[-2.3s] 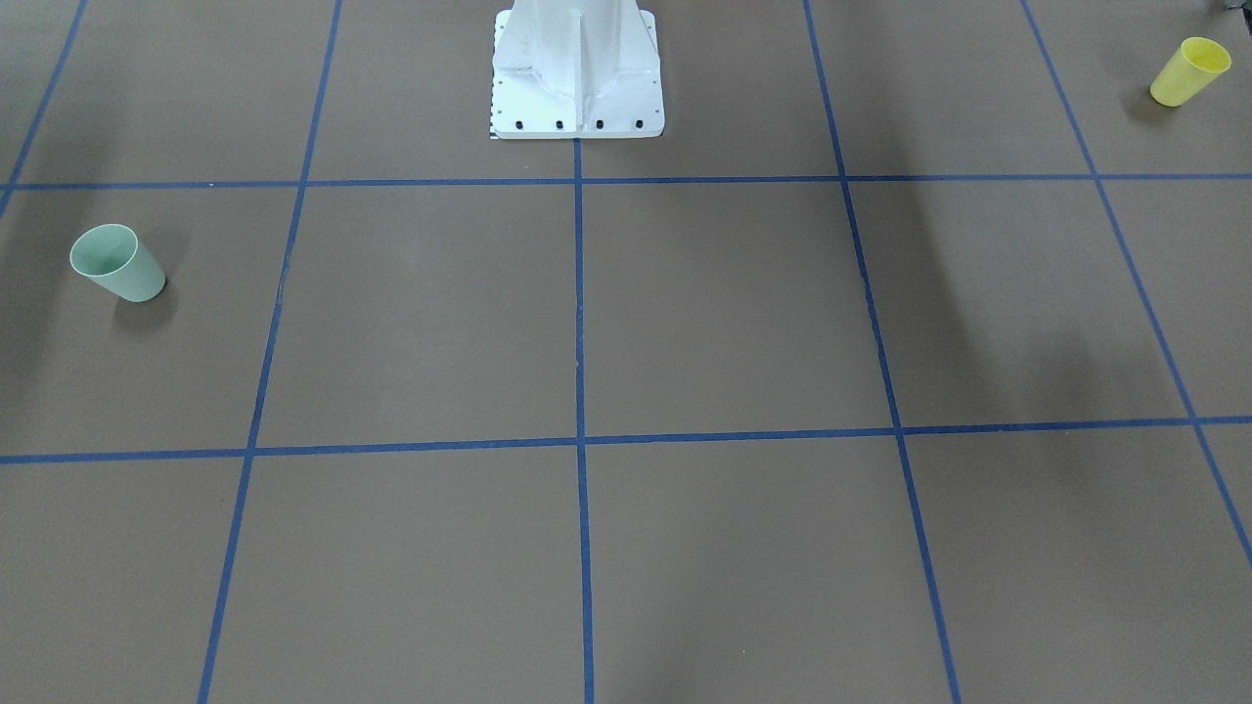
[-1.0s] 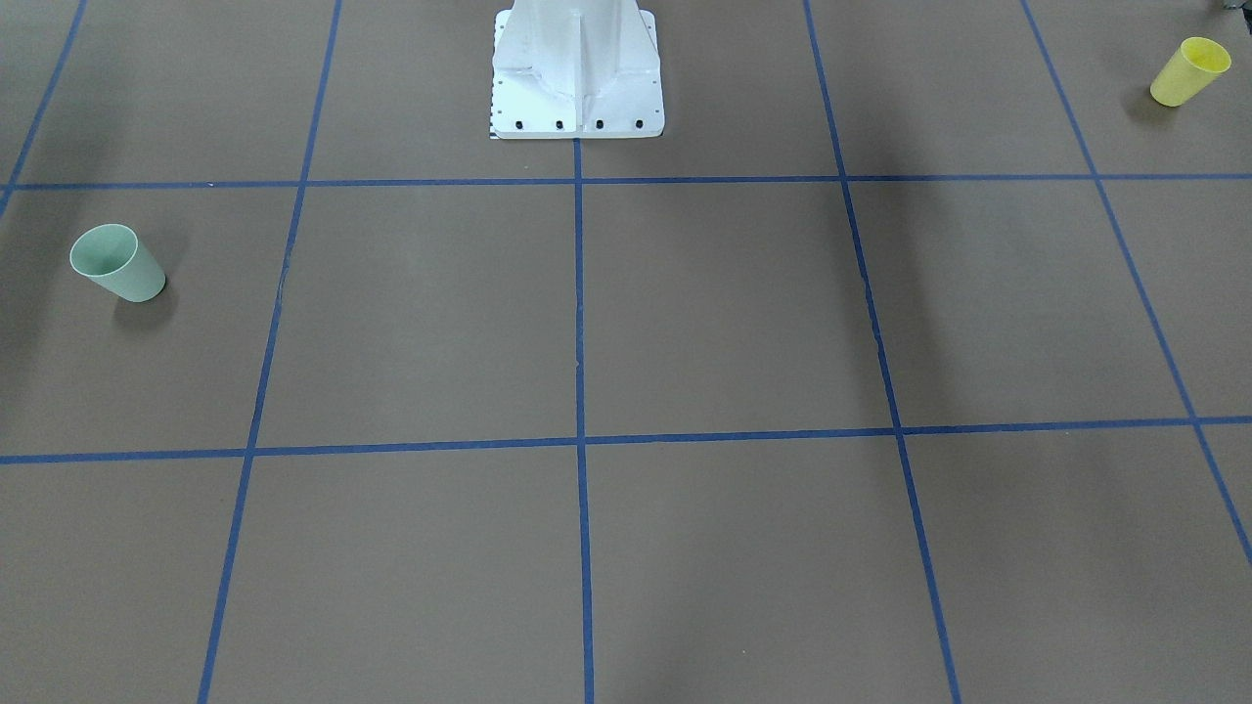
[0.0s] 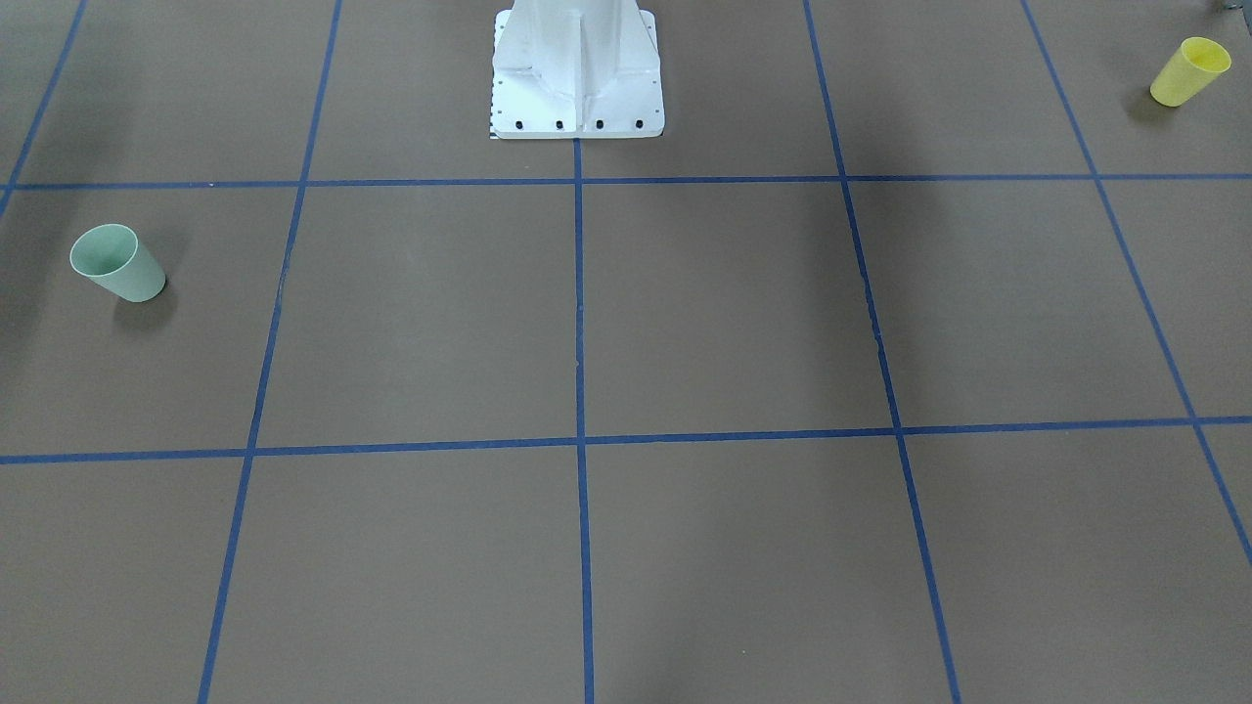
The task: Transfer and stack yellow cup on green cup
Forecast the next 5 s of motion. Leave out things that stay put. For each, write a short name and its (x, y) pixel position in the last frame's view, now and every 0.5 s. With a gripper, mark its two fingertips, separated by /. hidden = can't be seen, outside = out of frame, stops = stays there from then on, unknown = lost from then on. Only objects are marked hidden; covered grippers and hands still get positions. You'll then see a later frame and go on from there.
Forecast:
robot's left gripper: outside outside outside outside outside outside (1215, 36)/outside (1189, 39)/(1240, 70) (1191, 38)/(1242, 69) (1198, 44)/(1248, 76) (1200, 56)/(1248, 91)

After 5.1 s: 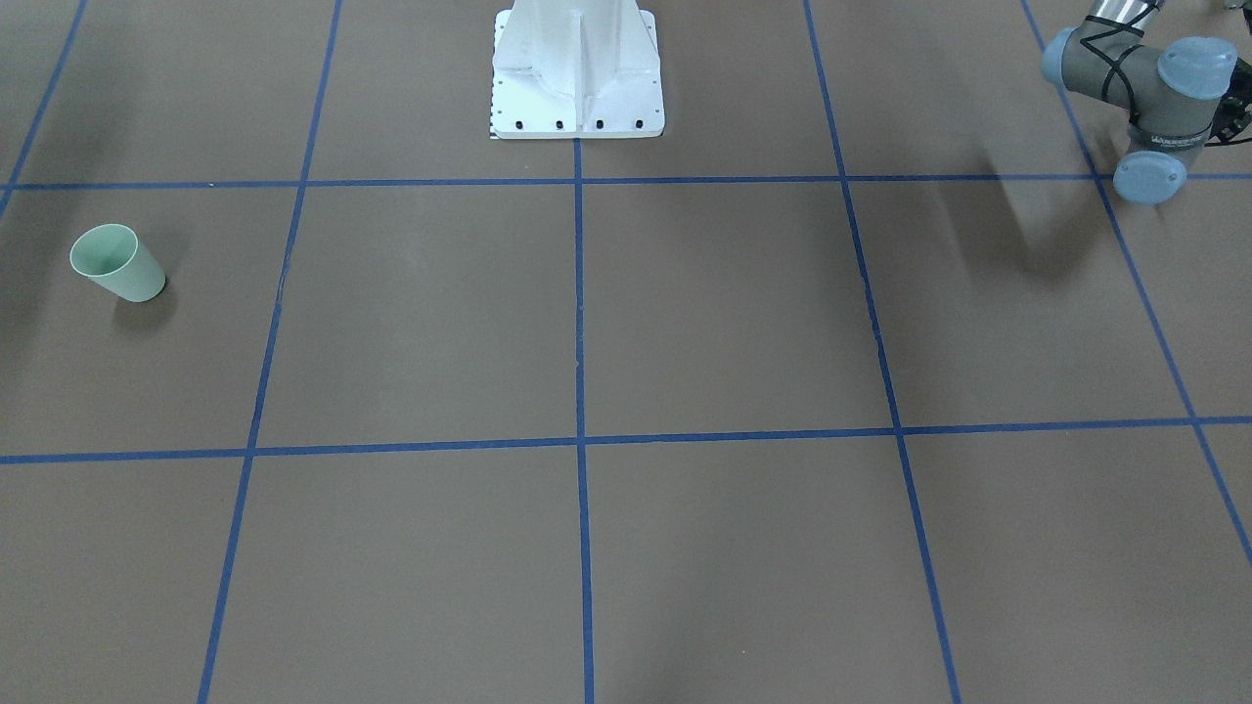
robot's left gripper: (1200, 58)/(1248, 92) (1189, 58)/(1237, 91) (1182, 54)/(1229, 84) (1176, 52)/(1224, 80) (1181, 50)/(1229, 76) (1185, 49)/(1225, 71) (1200, 39)/(1235, 60) outside outside outside outside

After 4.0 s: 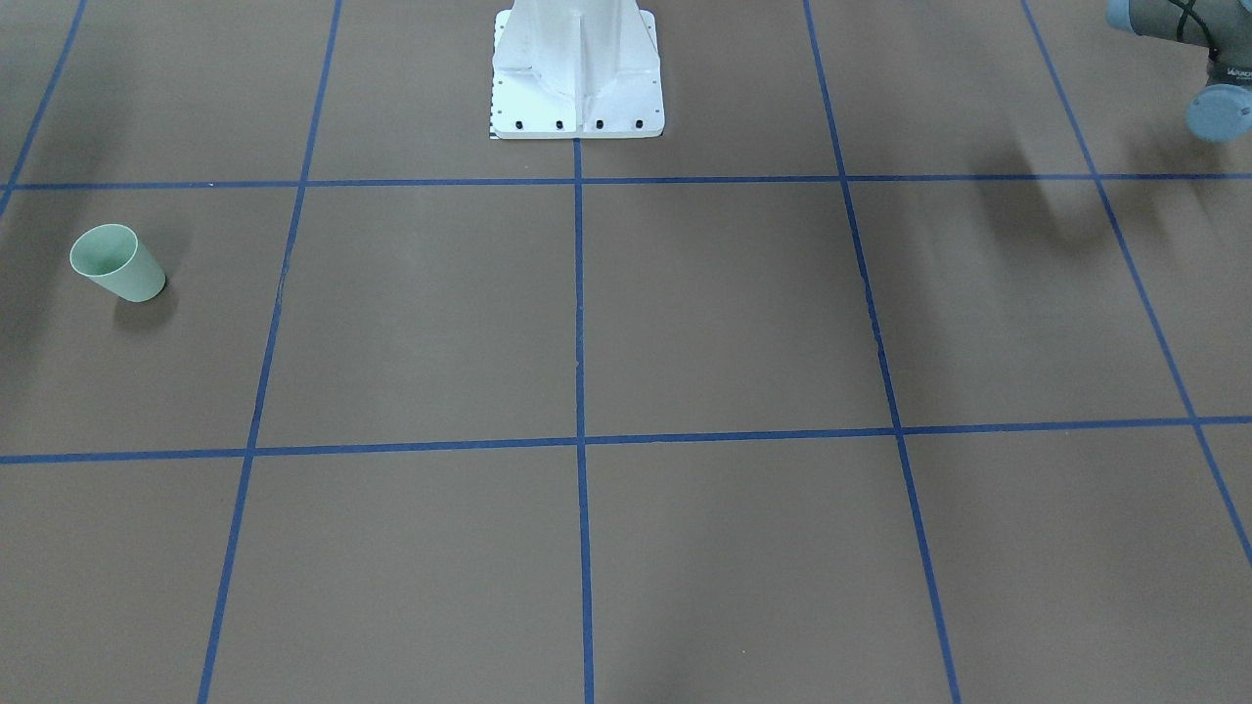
yellow cup: hidden hidden hidden hidden hidden (1242, 487) (1082, 457) (799, 395) (702, 311) (606, 227) (522, 155)
robot's left gripper: outside outside outside outside outside outside (1186, 518)/(1109, 522) (798, 420)/(727, 394) (556, 240)/(514, 195) (512, 177)/(490, 126) (526, 193)/(507, 141)
robot's right gripper: outside outside outside outside outside outside outside outside outside outside (182, 211)/(102, 275)

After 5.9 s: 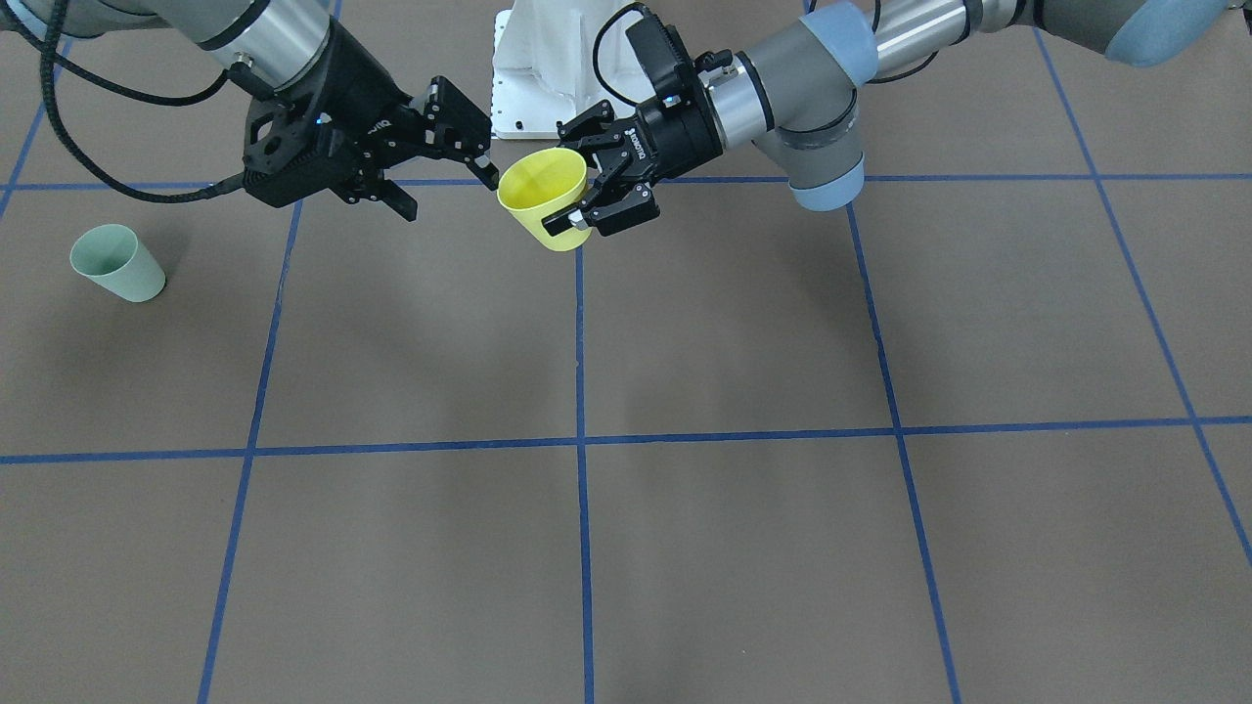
yellow cup: (546, 198) (549, 208) (552, 215) (553, 216) (554, 217) (552, 221) (551, 226) (550, 230) (525, 248) (408, 303) (314, 327)
robot's left gripper: (547, 228)/(533, 184) (554, 241)/(538, 197) (555, 245)/(539, 202) (555, 246)/(539, 203) (556, 246)/(540, 203) (557, 247)/(541, 204) (561, 249)/(545, 206) (571, 255)/(550, 200) (578, 262)/(554, 203) (609, 302)/(576, 245) (769, 416)/(715, 365)
robot's right gripper: (492, 185)/(417, 215) (529, 196)/(454, 219) (546, 208)/(470, 230) (544, 218)/(478, 239) (544, 219)/(491, 240) (545, 222)/(501, 241) (547, 233)/(519, 244) (527, 247)/(522, 249) (504, 259)/(499, 261) (379, 316)/(374, 317) (267, 352)/(263, 352)

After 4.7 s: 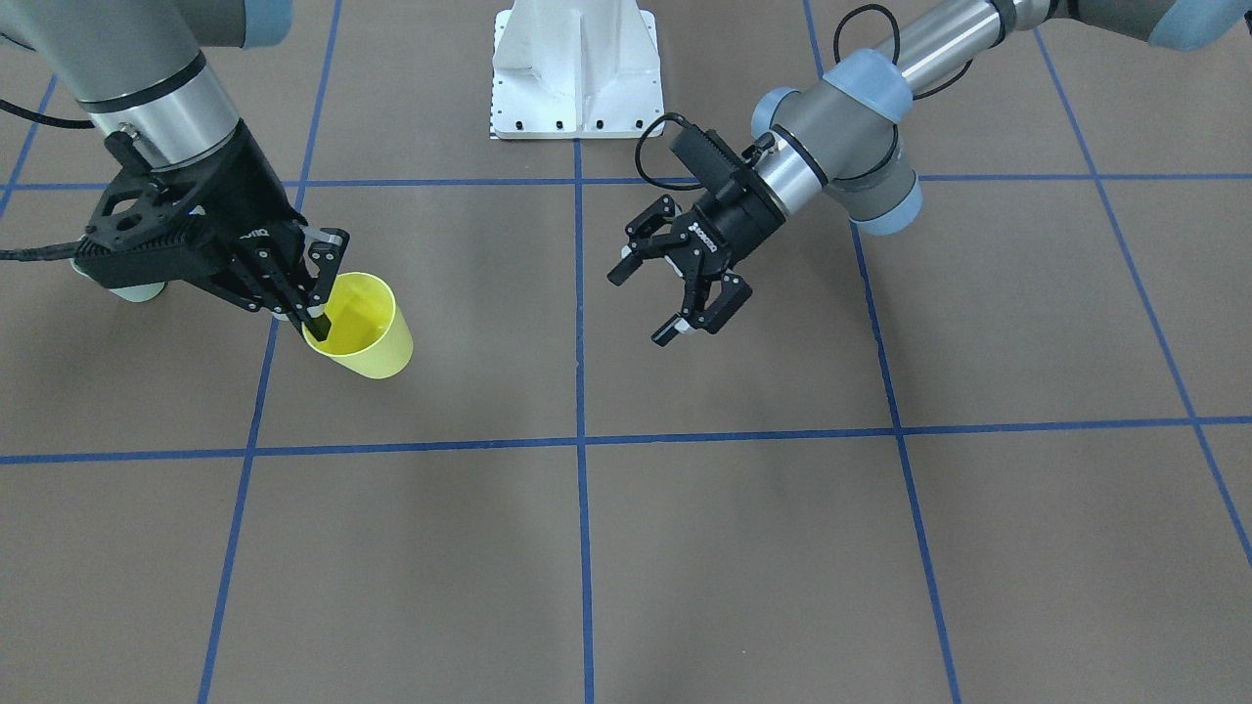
yellow cup: (360, 325) (290, 329) (221, 333) (132, 317) (28, 285) (8, 264) (18, 241) (28, 218) (44, 220) (61, 225) (78, 230)
robot's left gripper: (654, 339)/(614, 284) (832, 441)/(772, 394) (1017, 429)/(940, 389) (1210, 320)/(1119, 296) outside/(1231, 245) outside outside stops
robot's right gripper: (330, 334)/(326, 335) (241, 352)/(237, 352) (181, 346)/(177, 347) (101, 331)/(96, 332) outside outside outside outside (13, 218)/(9, 218) (24, 229)/(20, 229) (45, 239)/(41, 240)

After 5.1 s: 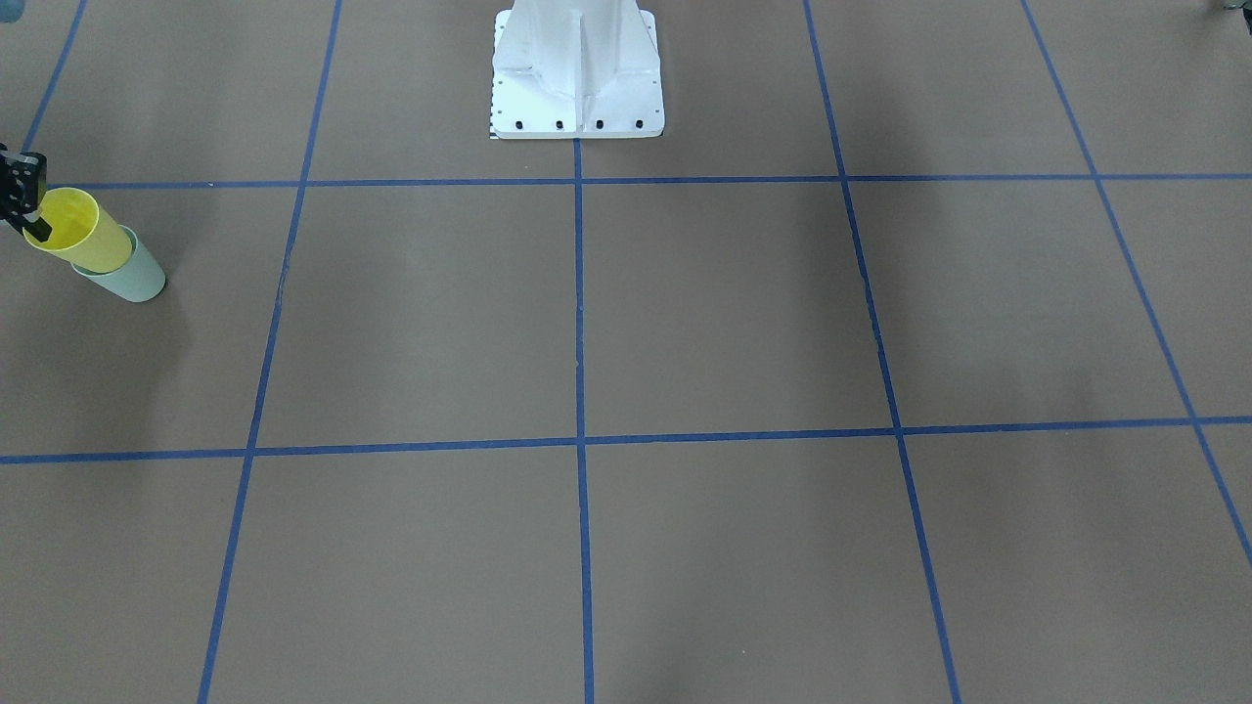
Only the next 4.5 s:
yellow cup: (80, 231) (83, 228) (87, 226) (89, 228) (91, 234) (94, 242) (99, 249) (102, 252) stops
robot's right gripper: (47, 239)/(44, 240) (48, 237)/(44, 238) (48, 234)/(45, 234) (57, 236)/(54, 236) (55, 242)/(51, 242) (68, 252)/(65, 253) (71, 258)/(65, 259) (90, 257)/(53, 262) (94, 255)/(18, 269) outside

